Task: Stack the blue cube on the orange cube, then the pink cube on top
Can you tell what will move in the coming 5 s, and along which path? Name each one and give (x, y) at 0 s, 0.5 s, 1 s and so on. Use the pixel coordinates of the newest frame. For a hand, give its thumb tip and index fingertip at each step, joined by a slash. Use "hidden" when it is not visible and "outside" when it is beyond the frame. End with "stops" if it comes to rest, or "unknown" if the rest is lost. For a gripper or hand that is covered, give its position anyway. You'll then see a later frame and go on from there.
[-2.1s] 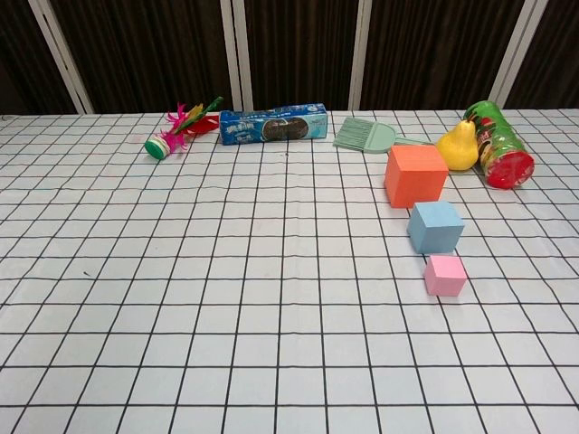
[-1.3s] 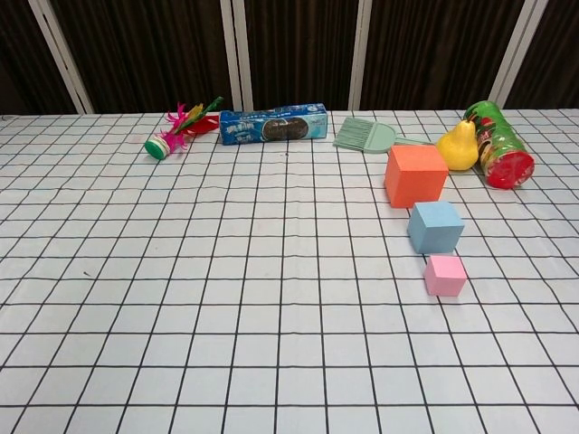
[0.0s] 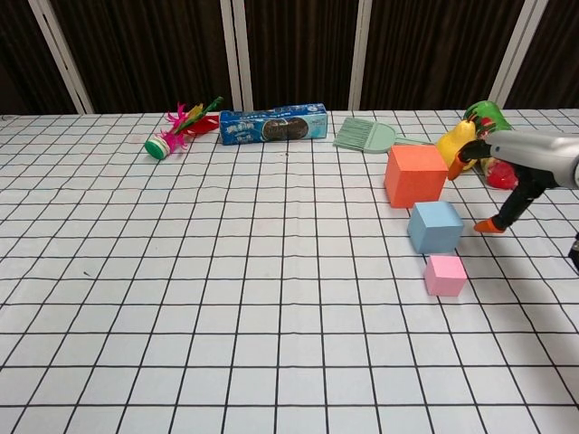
blue cube: (435, 227) (435, 227) (437, 229) (439, 223) (435, 200) (396, 139) (389, 123) (389, 128) (397, 126) (406, 128) (407, 130)
robot hand with orange fingertips: (475, 228)/(451, 178) (456, 238)/(435, 193) (453, 239)/(436, 204) (451, 227)/(436, 197) (446, 203)/(433, 173) (405, 137)/(397, 110) (395, 119)/(388, 96) (395, 123)/(388, 102) (403, 122)/(396, 103) (412, 123)/(405, 104) (413, 126)/(406, 106)

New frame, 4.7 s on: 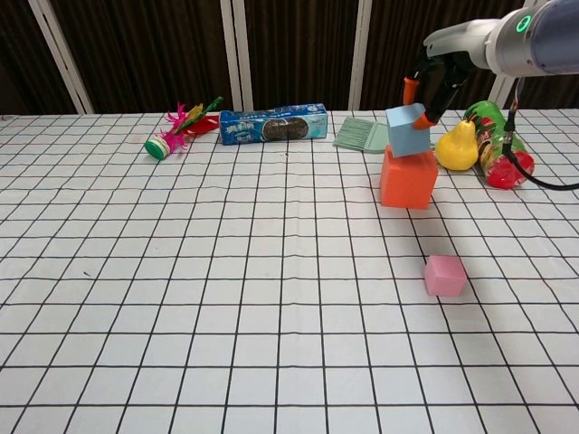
blue cube: (408, 129) (406, 131) (404, 135) (405, 136) (410, 137) stops
robot hand with orange fingertips: (414, 125)/(407, 105) (413, 128)/(405, 107) (410, 130)/(403, 110) (411, 131)/(404, 111) (416, 132)/(409, 112) (417, 133)/(410, 113) (418, 132)/(411, 112) (421, 133)/(413, 112) (422, 134)/(413, 113) (426, 143)/(412, 114) (422, 142)/(407, 110)

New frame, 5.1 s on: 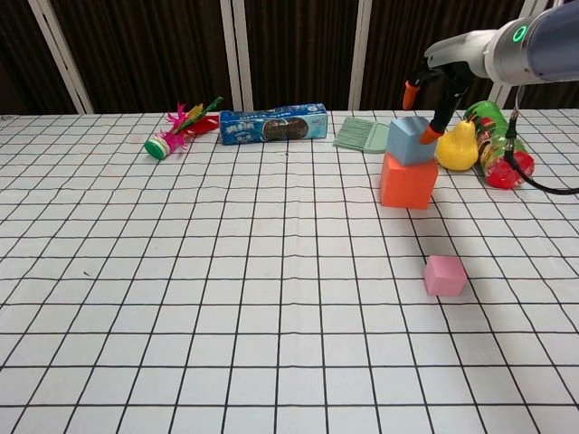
blue cube: (413, 140) (414, 142) (420, 130) (427, 128) (427, 133) (419, 127) (424, 135) (422, 142) (420, 139) (418, 138) (415, 141)
robot hand with orange fingertips: (421, 141)/(405, 109) (410, 150)/(404, 122) (415, 138)/(411, 108) (419, 137)/(418, 106) (415, 142)/(419, 111) (406, 135)/(414, 104) (411, 142)/(419, 112) (407, 148)/(415, 119) (405, 145)/(412, 116) (403, 144)/(410, 115) (400, 147)/(407, 119)

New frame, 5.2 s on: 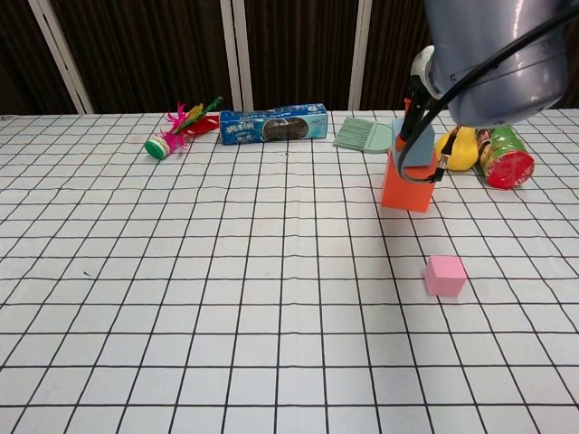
robot hand with orange fingertips: (399, 147)/(406, 119) (404, 146)/(411, 113) (409, 142)/(411, 100) (460, 141)/(445, 91) (526, 137)/(500, 84) (554, 284)/(519, 241) (488, 291)/(464, 253) (470, 289)/(449, 252) (455, 286)/(437, 250) (446, 291)/(429, 259) (439, 290)/(425, 264)

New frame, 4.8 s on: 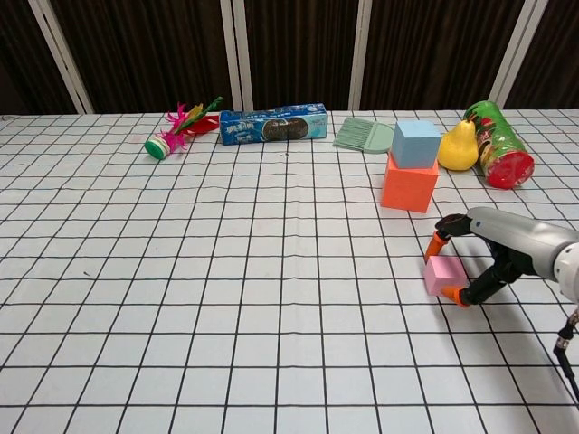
pink cube: (445, 275) (442, 279) (464, 226) (475, 153) (447, 74) (395, 94) (395, 101) (411, 99) (420, 104) (419, 110) (422, 111)
robot hand with orange fingertips: (442, 290)/(426, 262) (434, 289)/(422, 268) (454, 235)/(443, 214) (463, 162)/(454, 143) (433, 80)/(427, 67) (383, 96)/(381, 86) (383, 102)/(381, 93) (399, 101)/(395, 91) (409, 107)/(404, 97) (409, 111)/(404, 103) (412, 113)/(408, 104)

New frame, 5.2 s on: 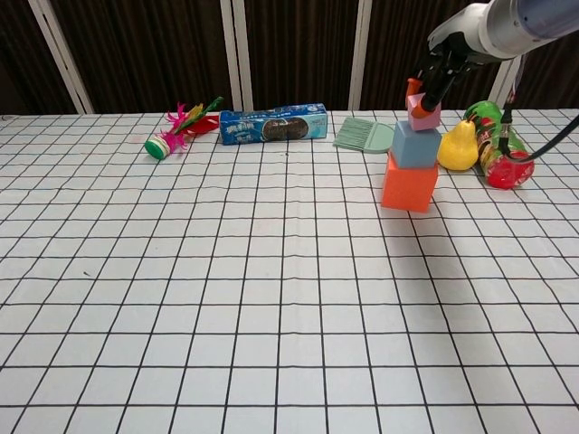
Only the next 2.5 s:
robot hand with orange fingertips: (413, 113)/(409, 104) (413, 113)/(407, 101) (417, 114)/(407, 97) (441, 117)/(424, 83) (490, 120)/(464, 61) outside

